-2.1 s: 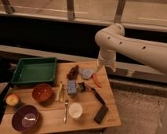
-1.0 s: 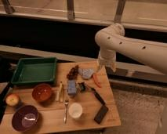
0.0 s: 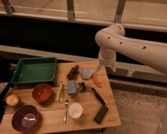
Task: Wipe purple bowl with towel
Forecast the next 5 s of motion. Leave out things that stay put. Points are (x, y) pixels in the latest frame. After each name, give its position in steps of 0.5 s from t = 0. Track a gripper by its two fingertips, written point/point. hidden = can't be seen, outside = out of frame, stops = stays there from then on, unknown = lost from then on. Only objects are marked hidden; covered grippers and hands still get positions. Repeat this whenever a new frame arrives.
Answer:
robot's right gripper: (99, 70)/(116, 69) (92, 66)/(108, 64) (85, 59)/(99, 59) (85, 60)/(99, 59) (87, 67)/(100, 68) (85, 71)/(98, 72) (84, 71)/(96, 69) (83, 70)/(95, 68) (81, 69)/(93, 67) (79, 71)/(91, 70) (78, 74)/(89, 73)

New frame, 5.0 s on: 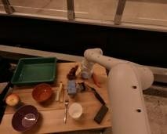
blue-grey patterned towel: (86, 73) (86, 72) (86, 70) (84, 67) (78, 63) (71, 66) (70, 68) (63, 76) (51, 87) (45, 91) (36, 97)
robot's right gripper: (78, 74)/(89, 73) (81, 75)/(85, 75) (85, 72)/(86, 72) (86, 65)/(87, 65) (80, 62)/(80, 62) (72, 67)/(72, 67) (71, 68)/(72, 68) (66, 76)/(67, 75) (52, 88)/(53, 87) (49, 91)/(49, 90) (41, 97)/(41, 96)

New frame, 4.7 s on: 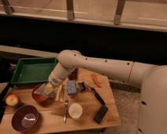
blue-grey patterned towel: (45, 91) (31, 101) (25, 107) (20, 113) (15, 119) (21, 118) (22, 114) (20, 114) (17, 121) (24, 117) (21, 116)
robot's right gripper: (48, 92)/(49, 91) (34, 101)/(35, 100) (21, 111)/(21, 110) (20, 112)/(21, 111) (17, 119)/(18, 118) (23, 118)/(23, 117) (27, 115)/(27, 114) (22, 113)/(23, 113) (17, 122)/(17, 121) (28, 118)/(28, 117) (24, 111)/(25, 110)

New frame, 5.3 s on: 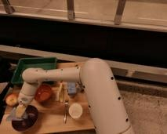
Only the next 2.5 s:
blue-grey patterned towel: (17, 116) (18, 124) (15, 123) (13, 123) (13, 122) (26, 116)
robot's right gripper: (19, 115)/(20, 114) (20, 124)/(20, 123) (28, 112)/(29, 111) (22, 108)/(23, 107) (16, 123)/(16, 122) (28, 116)/(28, 115)

